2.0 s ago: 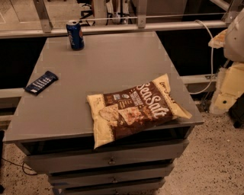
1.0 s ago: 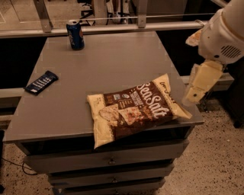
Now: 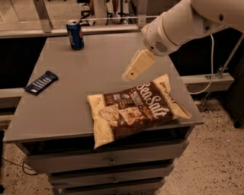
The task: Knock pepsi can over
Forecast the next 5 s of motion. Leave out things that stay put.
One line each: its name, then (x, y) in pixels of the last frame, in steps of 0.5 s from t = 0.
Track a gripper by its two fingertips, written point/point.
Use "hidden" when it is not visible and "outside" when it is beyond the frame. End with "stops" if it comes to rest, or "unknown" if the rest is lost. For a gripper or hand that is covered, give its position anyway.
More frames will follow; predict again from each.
blue Pepsi can: (75, 35) (75, 35) (75, 35) (75, 35) (75, 35) (75, 35) (75, 35) (75, 35) (74, 36) (71, 36) (71, 36)
robot gripper: (125, 79)/(142, 30) (113, 68)/(133, 26) (101, 58)/(124, 22) (86, 45)/(108, 22) (77, 46)/(95, 24) (75, 48)/(92, 26) (71, 45)/(86, 25) (64, 42)/(79, 24) (60, 40)/(74, 24) (58, 37)/(69, 26) (61, 35)/(67, 29)

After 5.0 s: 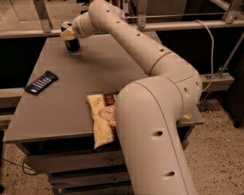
blue Pepsi can: (71, 36) (82, 35) (97, 34) (113, 34) (125, 40) (130, 49) (127, 58) (118, 61) (110, 62) (101, 68) (98, 70)
robot gripper: (61, 35)/(67, 29) (73, 34)/(79, 29) (88, 33)/(93, 27) (105, 36)/(109, 29) (118, 43)/(121, 35) (124, 53)/(126, 44) (123, 63)/(123, 53) (116, 68)/(112, 57) (109, 70)/(102, 58) (111, 77)/(93, 53) (112, 80)/(90, 52)

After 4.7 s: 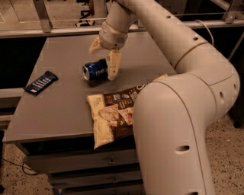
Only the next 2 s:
robot gripper: (111, 79)/(90, 52) (113, 80)/(89, 52) (114, 82)/(89, 52) (117, 82)/(92, 50) (123, 78)/(103, 42)

